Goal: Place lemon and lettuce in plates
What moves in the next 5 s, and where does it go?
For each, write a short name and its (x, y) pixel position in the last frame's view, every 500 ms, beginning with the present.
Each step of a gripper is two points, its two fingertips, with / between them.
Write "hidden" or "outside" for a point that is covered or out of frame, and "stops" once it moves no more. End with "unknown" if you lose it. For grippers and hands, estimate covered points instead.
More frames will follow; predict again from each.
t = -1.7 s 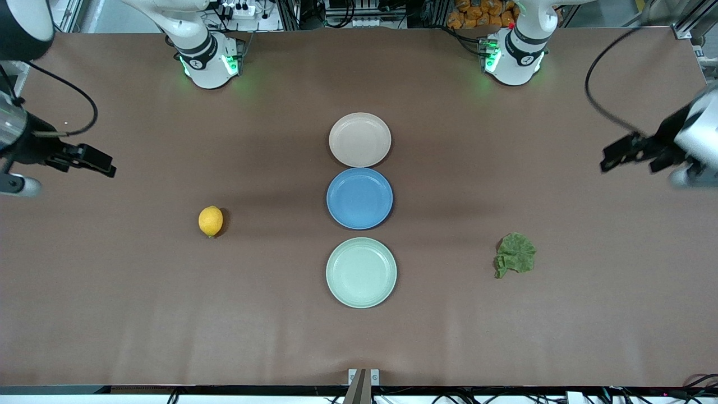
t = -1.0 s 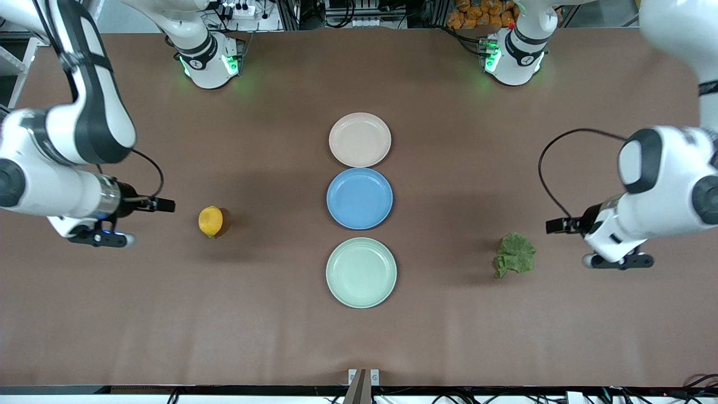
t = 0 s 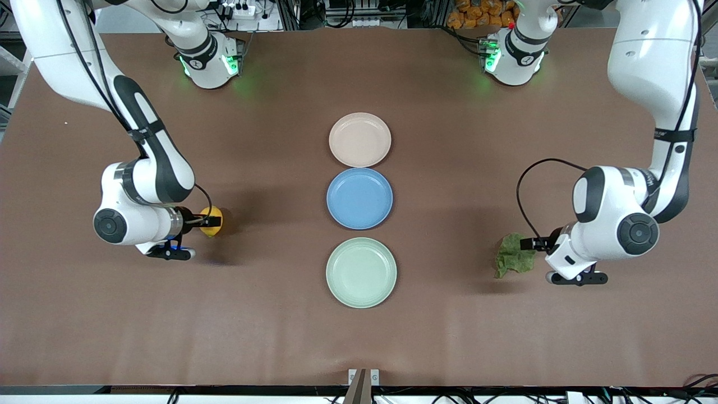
yellow lemon: (211, 221) (211, 221) (211, 221) (216, 217) (234, 205) (281, 185) (320, 163) (340, 151) (355, 144) (359, 141) (362, 138)
green lettuce leaf: (515, 255) (515, 255) (515, 255) (517, 256) (517, 261) (514, 267) (485, 272) (459, 276) (436, 279) (406, 271) (381, 266)
robot's left gripper: (525, 247)/(557, 247) (507, 252)/(538, 252) (500, 258)/(529, 257) (502, 258)/(523, 258) (515, 265)/(517, 265) (518, 271)/(519, 271) (480, 270)/(481, 270) (457, 275)/(459, 275) (434, 279)/(436, 279) (408, 278)/(410, 278) (379, 266)/(380, 266)
robot's right gripper: (190, 218)/(218, 220) (193, 218)/(220, 221) (199, 218)/(219, 220) (201, 218)/(219, 220) (218, 202)/(235, 205) (275, 180)/(293, 184) (312, 157)/(332, 162) (336, 137)/(355, 142) (347, 138)/(365, 143) (351, 134)/(368, 139) (345, 134)/(372, 141)

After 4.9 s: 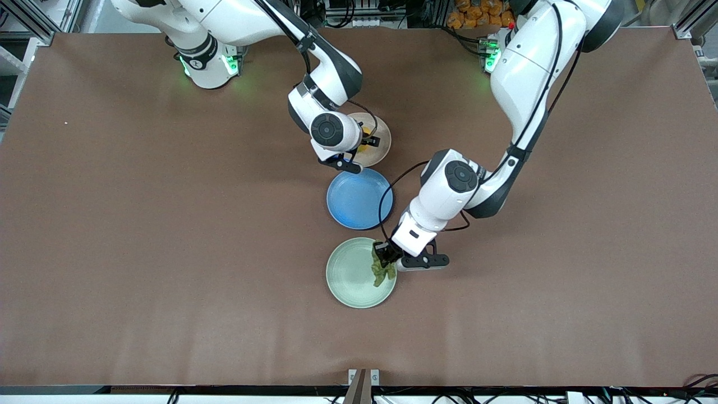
green lettuce leaf: (384, 265) (371, 269) (364, 272) stops
robot's left gripper: (382, 265)/(383, 265) (368, 271)/(369, 271) (357, 275)/(376, 275) (371, 281)/(402, 281) (431, 265)/(470, 266) (522, 233)/(567, 237) (593, 183)/(641, 184) (615, 162)/(664, 160) (616, 159)/(665, 156) (624, 157)/(673, 153) (623, 157)/(672, 153)
robot's right gripper: (348, 134)/(371, 140) (340, 140)/(367, 148) (304, 159)/(333, 166) (215, 194)/(250, 198) (142, 198)/(179, 204) (112, 184)/(153, 191) (89, 165)/(133, 173) (78, 155)/(125, 161) (66, 152)/(113, 158) stops

